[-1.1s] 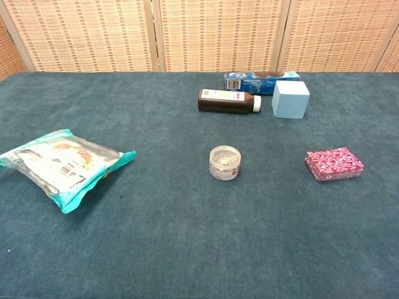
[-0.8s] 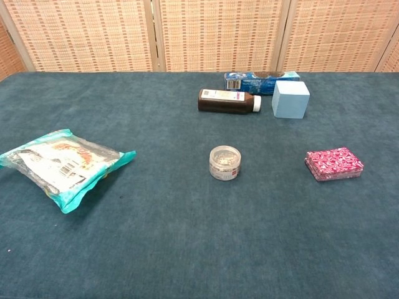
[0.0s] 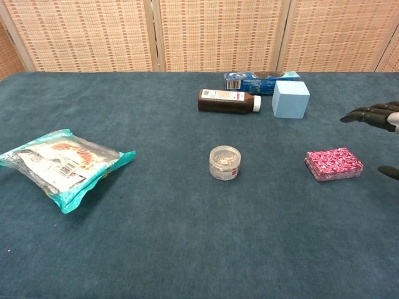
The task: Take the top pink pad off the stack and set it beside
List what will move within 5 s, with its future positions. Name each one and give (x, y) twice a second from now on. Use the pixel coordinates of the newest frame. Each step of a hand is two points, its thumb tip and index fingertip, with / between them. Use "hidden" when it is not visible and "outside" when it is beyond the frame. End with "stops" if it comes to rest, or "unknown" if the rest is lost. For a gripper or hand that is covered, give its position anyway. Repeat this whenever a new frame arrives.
pink patterned pad: (334, 162) (334, 162) (334, 162) (336, 164) (335, 162) (334, 158) (323, 169) (304, 191) (297, 203) stops
right robot hand: (379, 169)/(341, 120) (359, 174)/(328, 140) (347, 178)/(320, 146) (341, 179)/(319, 154) (337, 177)/(318, 154) (336, 172)/(318, 149) (326, 183)/(305, 158) (311, 207)/(285, 180) (320, 220)/(277, 175) (343, 179)/(304, 133) (346, 172)/(312, 130)

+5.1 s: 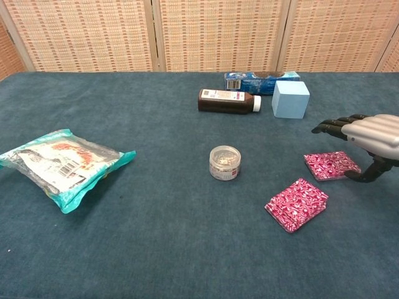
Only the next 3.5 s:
pink patterned pad: (332, 166) (332, 166) (334, 167) (334, 167) (333, 164) (353, 172) (391, 204) (391, 215)
right robot hand: (345, 173)/(312, 131) (343, 182)/(315, 147) (339, 180)/(319, 158) (337, 180)/(318, 157) (336, 177)/(317, 154) (359, 187)/(337, 161) (398, 220)/(375, 191) (398, 227)/(363, 182)

